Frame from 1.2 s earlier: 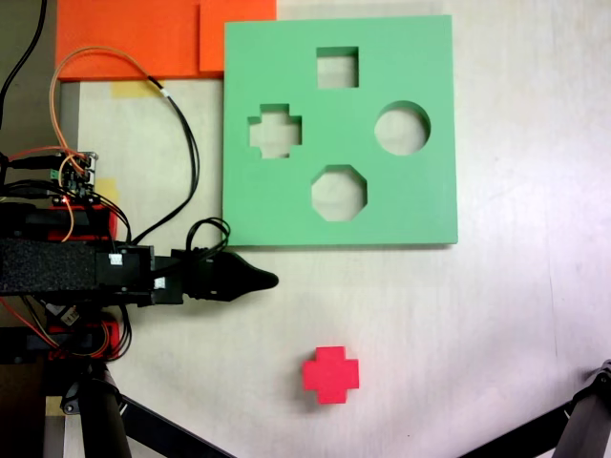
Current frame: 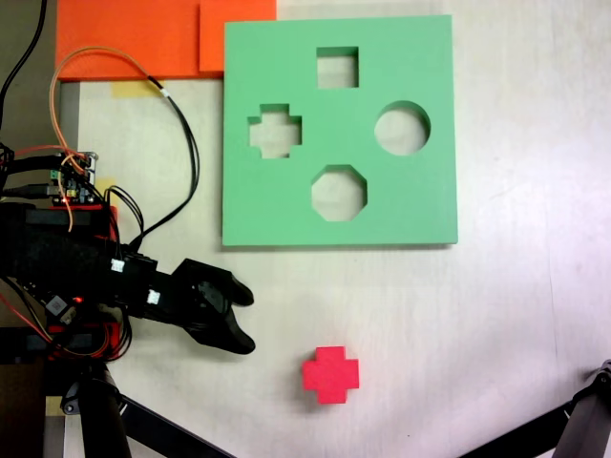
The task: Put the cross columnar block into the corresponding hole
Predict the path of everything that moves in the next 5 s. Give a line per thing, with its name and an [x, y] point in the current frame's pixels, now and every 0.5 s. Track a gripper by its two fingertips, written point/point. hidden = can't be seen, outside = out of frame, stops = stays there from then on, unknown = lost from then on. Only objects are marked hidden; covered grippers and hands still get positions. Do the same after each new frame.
red cross-shaped block: [330, 374] [330, 374] [330, 374] [330, 374] [330, 374] hidden [321, 328] [295, 218] [276, 149] [267, 117] [269, 119]
black robot gripper: [252, 349]/[251, 301] [238, 370]/[244, 312] [277, 384]/[283, 320] [315, 420]/[321, 343] [331, 423]/[331, 349] [333, 408]/[332, 350] [323, 371]/[325, 322] [291, 245]/[294, 194] [273, 175]/[275, 125] [265, 141]/[267, 92] [265, 145]/[268, 94]

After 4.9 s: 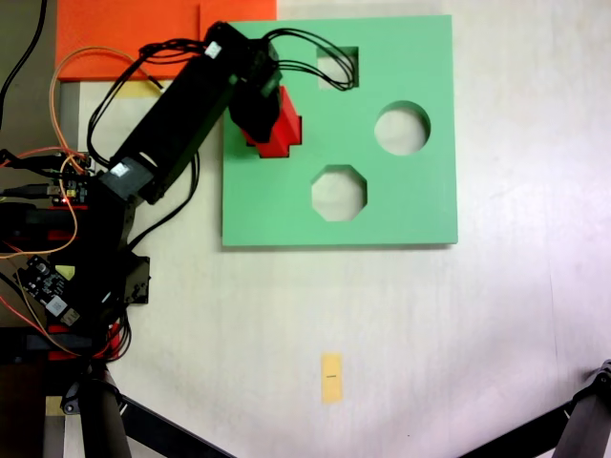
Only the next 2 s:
black robot gripper: [265, 142]/[267, 94] [265, 157]/[272, 97] [266, 162]/[262, 91] [272, 270]/[253, 225] [277, 305]/[258, 287]

